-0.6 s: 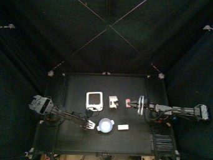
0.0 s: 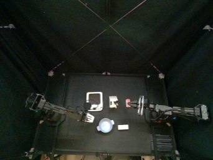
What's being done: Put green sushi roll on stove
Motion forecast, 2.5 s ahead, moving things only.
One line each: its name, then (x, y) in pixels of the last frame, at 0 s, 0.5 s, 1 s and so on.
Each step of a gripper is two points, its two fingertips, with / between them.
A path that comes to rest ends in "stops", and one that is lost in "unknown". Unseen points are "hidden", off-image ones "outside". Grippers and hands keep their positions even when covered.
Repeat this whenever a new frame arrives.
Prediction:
white slotted spatula: (88, 117) (89, 107) (93, 98) stops
robot's left gripper: (86, 117)/(92, 119) (88, 105)/(94, 107) (93, 97)/(98, 99) stops

